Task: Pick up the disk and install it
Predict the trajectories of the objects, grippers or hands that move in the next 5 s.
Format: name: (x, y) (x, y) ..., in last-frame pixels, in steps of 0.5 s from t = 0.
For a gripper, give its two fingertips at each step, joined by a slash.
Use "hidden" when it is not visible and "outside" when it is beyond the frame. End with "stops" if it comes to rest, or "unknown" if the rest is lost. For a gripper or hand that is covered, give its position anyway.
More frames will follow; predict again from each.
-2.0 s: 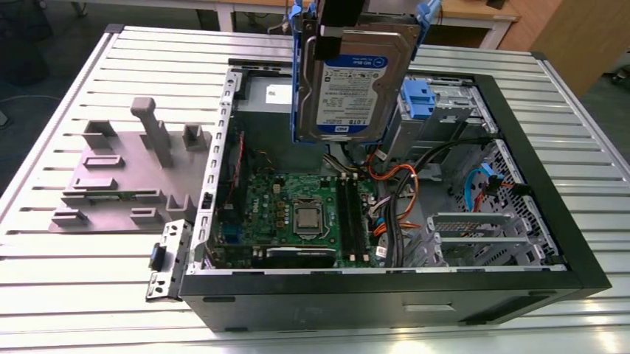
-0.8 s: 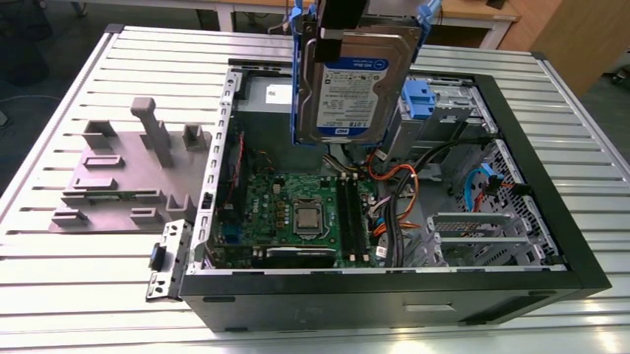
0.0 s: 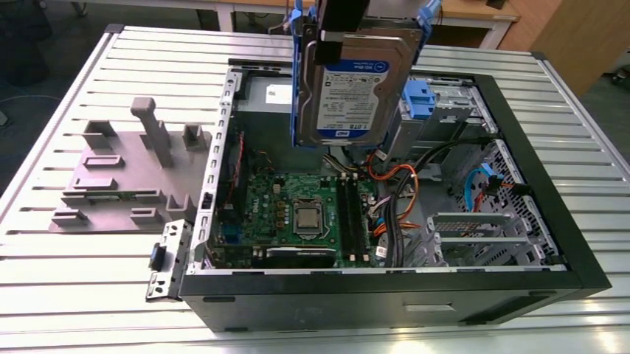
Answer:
hard disk in blue caddy: (354, 85) (355, 86) (356, 90) (357, 95) (359, 100) (360, 105) (362, 106) (364, 107) (367, 108) (369, 109) (375, 109)
gripper: (326, 45)/(328, 62) (326, 47)/(329, 64) (326, 48)/(329, 66) (327, 54)/(330, 72) (327, 60)/(330, 79) (331, 65)/(334, 84) (333, 65)/(336, 84) (334, 66)/(337, 85) (334, 67)/(338, 87) (337, 69)/(341, 88) (350, 69)/(354, 89)

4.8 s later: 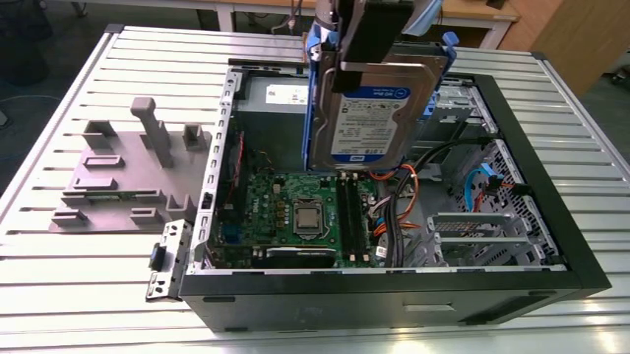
hard disk in blue caddy: (372, 109) (378, 110) (381, 111) (382, 113) (383, 117) (384, 120) (384, 120) (385, 121) (388, 122) (391, 124) (394, 126)
gripper: (345, 69)/(349, 89) (352, 70)/(357, 89) (353, 70)/(357, 90) (353, 73)/(358, 93) (354, 77)/(359, 97) (354, 78)/(359, 98) (354, 78)/(359, 98) (355, 79)/(359, 100) (357, 83)/(362, 104) (363, 84)/(369, 105) (364, 84)/(369, 105)

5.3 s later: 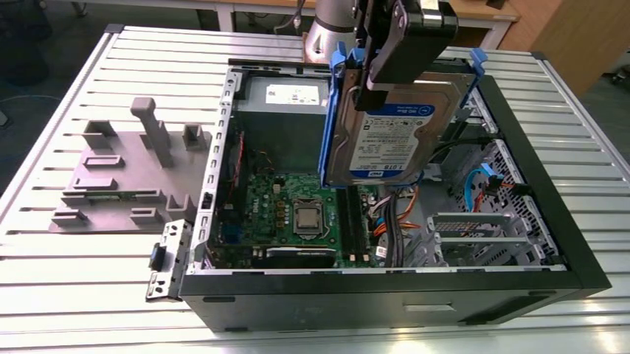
hard disk in blue caddy: (394, 126) (394, 127) (397, 134) (402, 138) (410, 140) (415, 142) (417, 144) (419, 146) (422, 147) (426, 147) (430, 147)
gripper: (364, 84)/(369, 105) (364, 85)/(370, 106) (366, 93)/(372, 115) (377, 100)/(383, 122) (384, 98)/(391, 121) (386, 105)/(393, 129) (388, 107)/(395, 131) (389, 107)/(395, 131) (389, 107)/(395, 131) (392, 107)/(399, 131) (401, 108)/(408, 132)

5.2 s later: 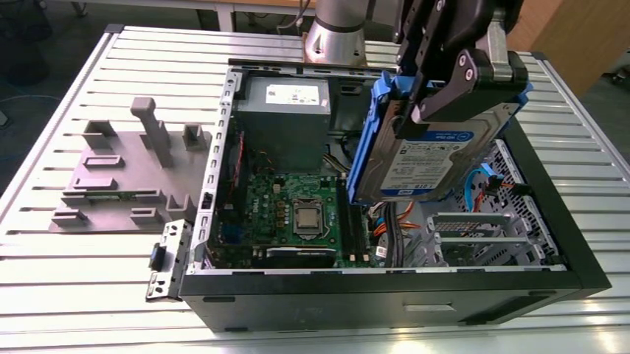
hard disk in blue caddy: (432, 147) (436, 147) (440, 147) (444, 147) (447, 147) (449, 148) (451, 149) (452, 150) (453, 150) (464, 151) (476, 153)
gripper: (401, 108)/(409, 132) (401, 108)/(409, 132) (401, 108)/(409, 132) (408, 108)/(415, 132) (418, 109)/(427, 133) (419, 113)/(428, 137) (419, 113)/(428, 137) (419, 113)/(428, 137) (420, 113)/(429, 137) (434, 114)/(443, 138) (448, 117)/(459, 141)

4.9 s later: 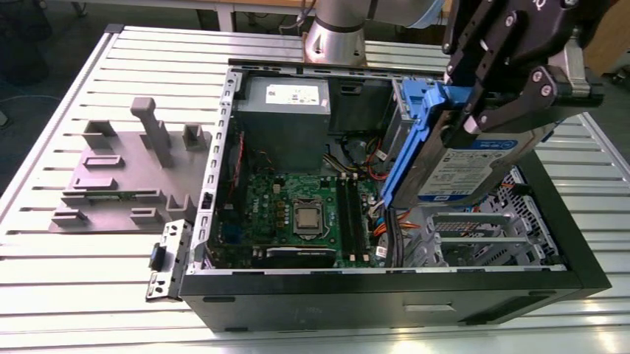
hard disk in blue caddy: (474, 152) (482, 155) (490, 161) (498, 164) (506, 164) (514, 167) (517, 169) stops
gripper: (446, 116)/(456, 140) (454, 120)/(464, 144) (461, 127)/(471, 152) (474, 129)/(486, 154) (488, 131)/(500, 155) (498, 134)/(510, 158) (501, 137)/(514, 161) stops

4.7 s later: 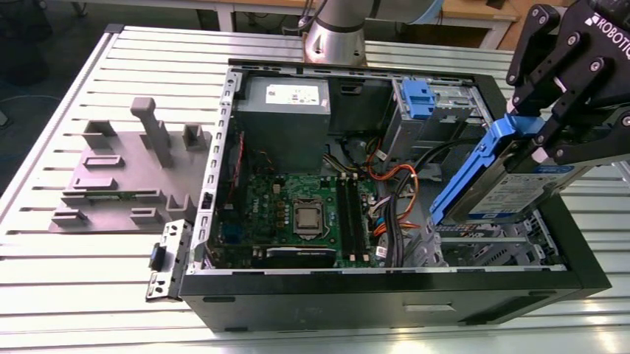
hard disk in blue caddy: (520, 172) (522, 173) (523, 174) (524, 176) (523, 179) (523, 181) (522, 183) (516, 189) (503, 202) (489, 214) (475, 227)
gripper: (504, 141)/(517, 165) (506, 141)/(518, 165) (509, 142)/(521, 166) (509, 145)/(521, 169) (507, 148)/(519, 172) (508, 150)/(520, 174) (508, 152)/(520, 176) (508, 154)/(519, 178) stops

